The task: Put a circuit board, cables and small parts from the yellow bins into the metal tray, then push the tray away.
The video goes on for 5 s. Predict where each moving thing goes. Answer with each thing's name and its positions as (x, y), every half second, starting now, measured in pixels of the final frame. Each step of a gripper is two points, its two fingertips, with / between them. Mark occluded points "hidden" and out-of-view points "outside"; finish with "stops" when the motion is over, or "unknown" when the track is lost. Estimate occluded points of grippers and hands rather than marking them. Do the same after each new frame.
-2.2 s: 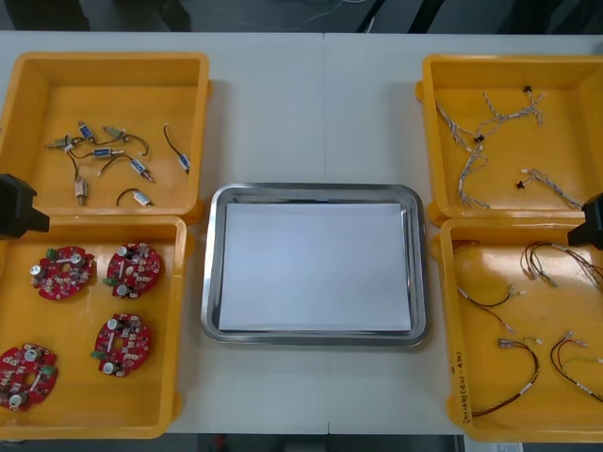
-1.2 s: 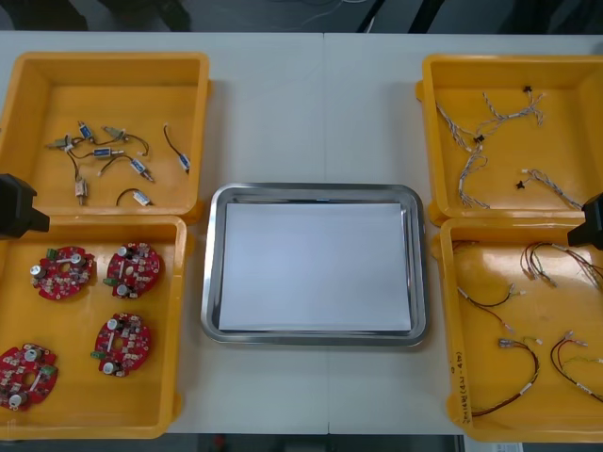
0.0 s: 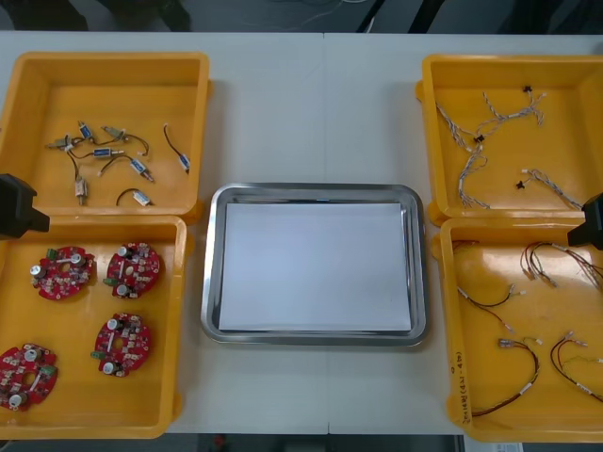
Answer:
robot's left gripper: (44, 227)/(6, 231) (44, 227)/(6, 231) (44, 227)/(6, 231) (44, 227)/(6, 231) (44, 227)/(6, 231) (43, 233)/(5, 238) (37, 244)/outside (22, 265)/outside (20, 281)/outside (22, 302)/outside (27, 315)/outside
robot's right gripper: (569, 242)/outside (569, 242)/outside (569, 242)/outside (569, 242)/outside (569, 242)/outside (570, 246)/outside (579, 264)/outside (585, 288)/outside (583, 309)/outside (579, 313)/outside (569, 323)/(601, 332)

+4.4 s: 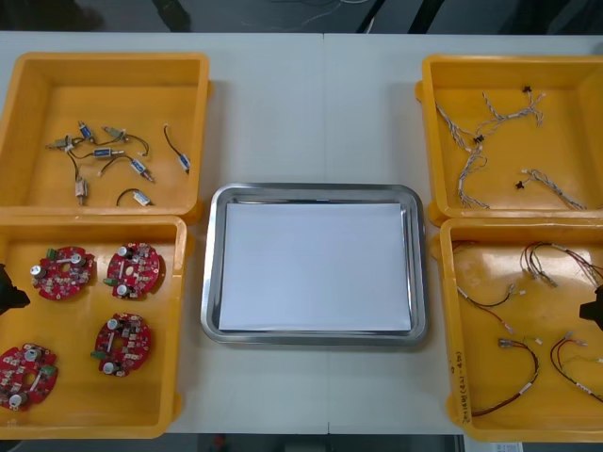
red, black and yellow cable: (579, 367) (579, 367) (579, 367) (579, 368) (580, 369) (580, 370) (585, 374) (586, 369) (582, 351) (579, 341) (576, 332)
robot's left gripper: (22, 301)/outside (25, 310)/outside (35, 336)/(4, 363) (47, 338)/(19, 365) (55, 341)/(30, 367) (58, 352)/(34, 380) (57, 357)/(33, 384) (59, 361)/(35, 388) (56, 363)/(32, 391) (51, 372)/(46, 377) (52, 368)/(48, 373)
robot's right gripper: (581, 312)/outside (571, 319)/outside (559, 331)/(591, 341) (558, 330)/(590, 339) (554, 330)/(585, 340) (565, 332)/(573, 335) (568, 331)/(569, 332) (572, 326)/(574, 327) (562, 295)/(564, 295) (563, 274)/(564, 274) (558, 269)/(560, 269)

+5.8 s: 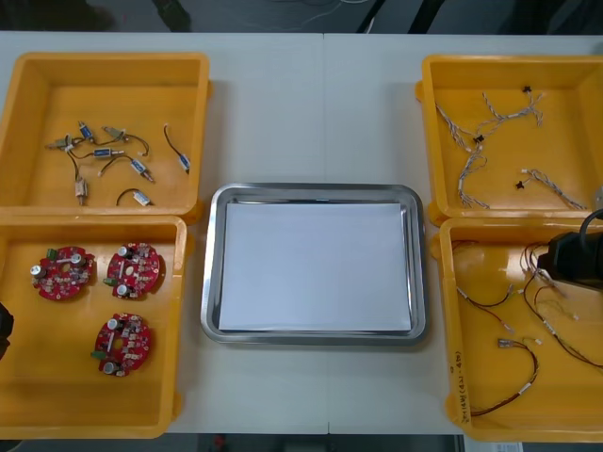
red round circuit board: hidden hidden hidden (96, 227) (170, 232) hidden hidden hidden hidden hidden hidden
robot's left gripper: (0, 345)/outside outside (40, 270)/(33, 271) (105, 251)/(98, 251) (179, 267)/(173, 265) (234, 285)/(228, 284) (267, 295)/(261, 294) (274, 312)/(268, 312) (279, 308)/(273, 308) (282, 311)/(268, 310) (293, 311)/(261, 310)
robot's right gripper: (539, 264)/(571, 272) (540, 269)/(571, 279) (543, 296)/(574, 297) (543, 314)/(572, 309) (542, 323)/(571, 317) (541, 327)/(571, 321) (530, 327)/(560, 322) (529, 324)/(558, 320) (531, 323)/(551, 320) (540, 322)/(541, 322) (587, 314)/(588, 313)

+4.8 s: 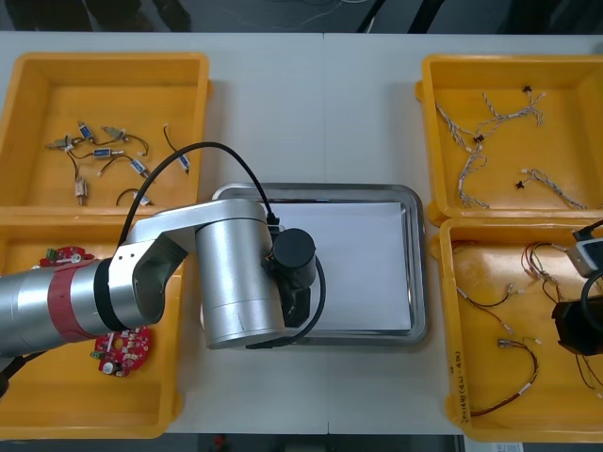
red, black and yellow cable: (573, 328) hidden hidden (578, 231) (513, 227) (448, 228) (397, 243) (370, 268) (364, 282) (364, 287) hidden
robot's left gripper: (292, 311)/(260, 310) (298, 309)/(266, 309) (280, 281)/(246, 284) (221, 237)/(185, 243) (171, 202)/(135, 211) (139, 190)/(105, 196) (121, 183)/(87, 187) (122, 168)/(89, 174) (120, 167)/(87, 174) (145, 171)/(115, 178) (149, 178)/(121, 186)
robot's right gripper: (562, 319)/(563, 319) outside outside (568, 237)/(569, 236) (508, 227)/(509, 226) (442, 233)/(442, 232) (378, 249)/(378, 248) (361, 272)/(361, 271) (356, 280)/(356, 279) (349, 285)/(349, 283) (343, 298)/(343, 297)

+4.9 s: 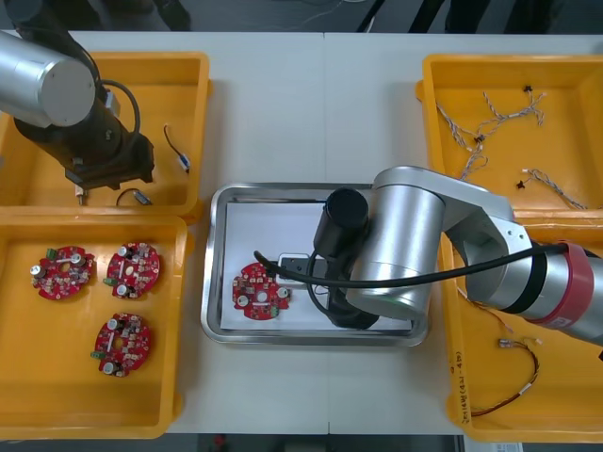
robot's left gripper: (150, 180)/(122, 187) (144, 171)/(117, 179) (146, 175)/(118, 182) (157, 189)/(129, 195) (165, 192)/(139, 198) (165, 190)/(139, 195) (164, 193)/(137, 197) (162, 195)/(135, 199) (158, 195)/(130, 198) (148, 189)/(119, 192) (138, 174)/(109, 177)
robot's right gripper: (343, 294)/(343, 292) (344, 307)/(345, 306) (335, 313)/(340, 283) (341, 298)/(347, 267) (370, 274)/(379, 241) (377, 203)/(397, 174) (424, 155)/(452, 131) (483, 126)/(515, 110) (532, 122)/(567, 114) (554, 142)/(590, 137) (553, 143)/(588, 142)

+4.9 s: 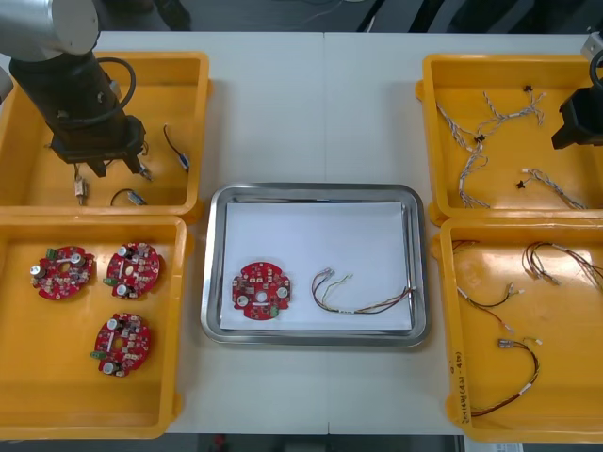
small solenoid with black lead: (130, 197) (130, 197) (130, 197) (130, 197) (130, 197) (130, 197) hidden hidden (136, 183) (112, 158) (117, 150)
twisted white cable: (550, 186) (550, 186) (550, 186) (550, 186) (550, 186) (550, 186) (551, 189) (553, 187) (551, 182) (535, 165) (523, 162)
robot's left gripper: (138, 174)/(109, 177) (139, 173)/(110, 177) (142, 175)/(114, 180) (140, 187)/(112, 191) (145, 192)/(118, 197) (154, 202)/(127, 207) (147, 203)/(139, 204) (148, 202)/(140, 203) (150, 184)/(142, 185) (121, 156)/(112, 157) (118, 153)/(108, 153)
robot's right gripper: (555, 147)/(589, 145) (557, 137)/(592, 137) (550, 136)/(582, 139) (530, 151)/(560, 157) (513, 167)/(541, 173) (511, 180)/(538, 186) (515, 185)/(527, 188) (521, 186)/(522, 186) (519, 173)/(520, 173) (506, 152)/(507, 152) (497, 152)/(499, 152)

